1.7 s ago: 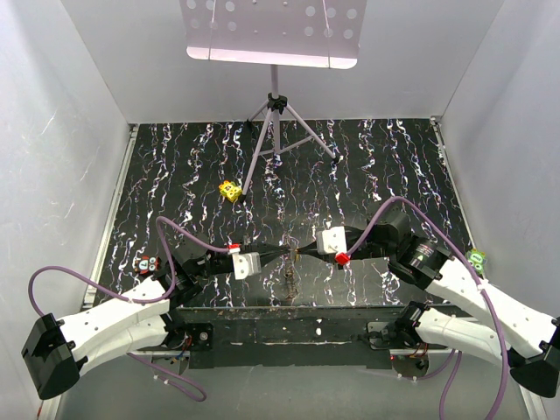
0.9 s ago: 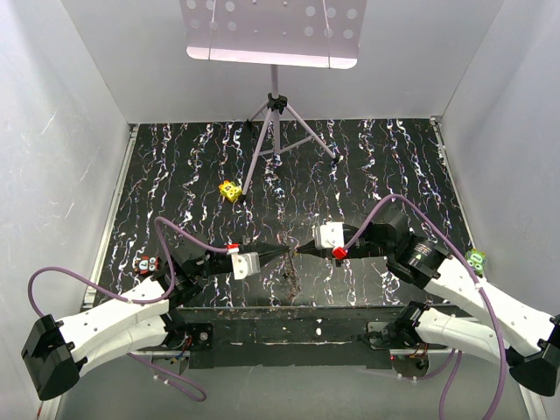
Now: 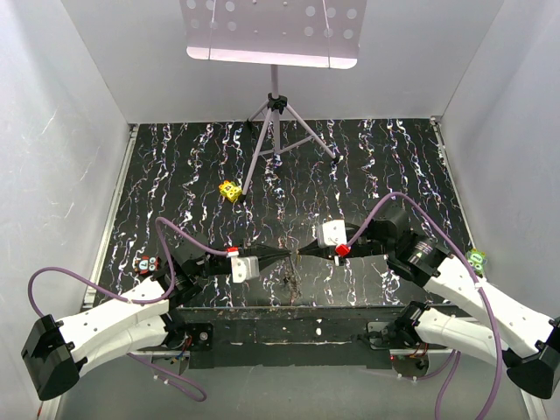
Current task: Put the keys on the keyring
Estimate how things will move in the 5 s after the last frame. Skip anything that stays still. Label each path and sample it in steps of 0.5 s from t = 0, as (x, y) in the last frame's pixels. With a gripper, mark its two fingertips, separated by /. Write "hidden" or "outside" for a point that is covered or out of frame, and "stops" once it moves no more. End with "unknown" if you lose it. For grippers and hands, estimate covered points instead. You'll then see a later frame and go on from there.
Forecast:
large keyring with red tag: (291, 270) (288, 271) (285, 271) (289, 265) (290, 251) (290, 250) (288, 253) (285, 250) stops
key with yellow tag: (297, 256) (298, 257) (299, 256) (306, 250) (311, 248) (309, 242) (305, 235) (302, 233) stops
robot's left gripper: (291, 252)/(291, 255) (291, 253)/(291, 255) (291, 252)/(291, 254) (292, 242)/(293, 245) (284, 219)/(284, 221) (289, 224)/(289, 225) stops
robot's right gripper: (297, 251)/(297, 251) (297, 253)/(297, 253) (298, 251)/(298, 251) (309, 246)/(309, 246) (314, 243)/(314, 243) (309, 232)/(309, 232) (306, 225)/(306, 225) (303, 226)/(303, 226) stops

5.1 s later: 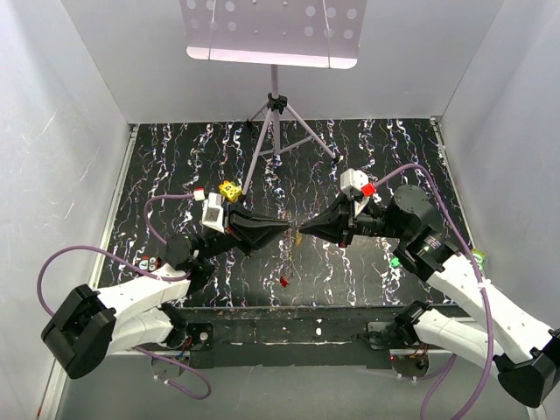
key with yellow tag: (298, 236) (298, 236) (298, 236) (297, 235) (297, 235) (297, 234) (297, 233) (296, 233) (301, 235) (307, 239) (320, 238)
robot's left gripper: (289, 221)/(289, 223) (290, 221)/(290, 223) (287, 220)/(288, 221) (287, 220)/(287, 222) (288, 220)/(288, 222) (288, 220)/(288, 221) (288, 220)/(288, 222) (288, 220)/(288, 222) (289, 222)/(289, 224) (277, 226)/(277, 228) (291, 231)/(291, 233)
robot's right gripper: (299, 227)/(299, 227) (298, 227)/(298, 227) (299, 227)/(299, 227) (299, 225)/(299, 225) (298, 225)/(298, 225) (299, 222)/(299, 222) (298, 222)/(298, 222) (298, 223)/(298, 223) (296, 223)/(296, 223) (308, 234)/(308, 234) (317, 235)/(317, 235)

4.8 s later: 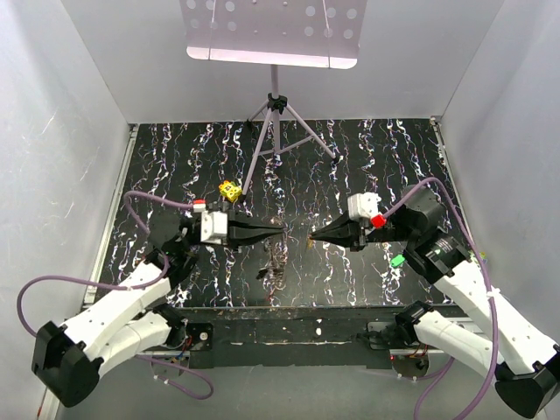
large keyring with red tag: (277, 255) (294, 250) (296, 254) (289, 259) (279, 264) (274, 266) stops
key with yellow tag: (309, 241) (332, 235) (335, 244) (339, 250) (336, 238) (334, 230) (362, 244) (365, 254) (360, 254) (355, 250) (354, 250)
robot's left gripper: (283, 227)/(283, 229) (295, 232)/(296, 233) (284, 240)/(285, 240) (276, 241)/(277, 242) (269, 242)/(270, 243) (269, 243)/(270, 244) stops
robot's right gripper: (310, 235)/(310, 235) (334, 227)/(334, 227) (340, 233)/(340, 233) (340, 243)/(340, 243) (345, 237)/(345, 237) (342, 229)/(342, 229) (363, 233)/(363, 233) (366, 254)/(366, 254) (352, 246)/(352, 246) (348, 243)/(350, 242) (345, 218)/(349, 214)

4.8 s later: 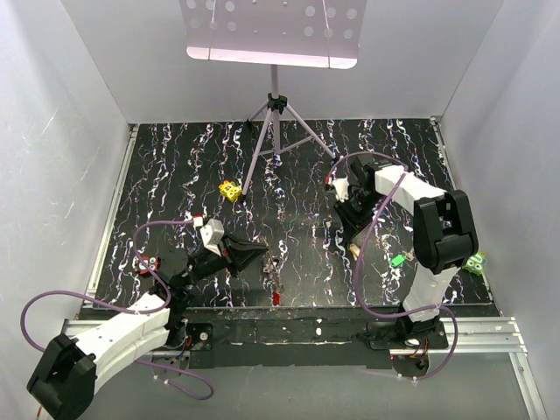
large keyring with red tag: (272, 269) (276, 266) (278, 263) (277, 260) (277, 257) (276, 254) (278, 257) (283, 261) (283, 263) stops
robot's left gripper: (267, 245)/(267, 247) (272, 246)/(273, 248) (275, 239)/(276, 240) (273, 233)/(274, 234) (272, 231)/(273, 232) (273, 231)/(273, 233) (263, 230)/(269, 245) (272, 236)/(277, 249) (273, 235)/(277, 244) (276, 239)/(278, 246) (277, 242)/(278, 247)
robot's right gripper: (348, 239)/(352, 236) (318, 220)/(317, 207) (291, 239)/(286, 227) (281, 242)/(277, 235) (278, 241)/(275, 234) (274, 238)/(274, 238) (278, 243)/(278, 243) (282, 243)/(282, 243) (280, 246)/(280, 246) stops

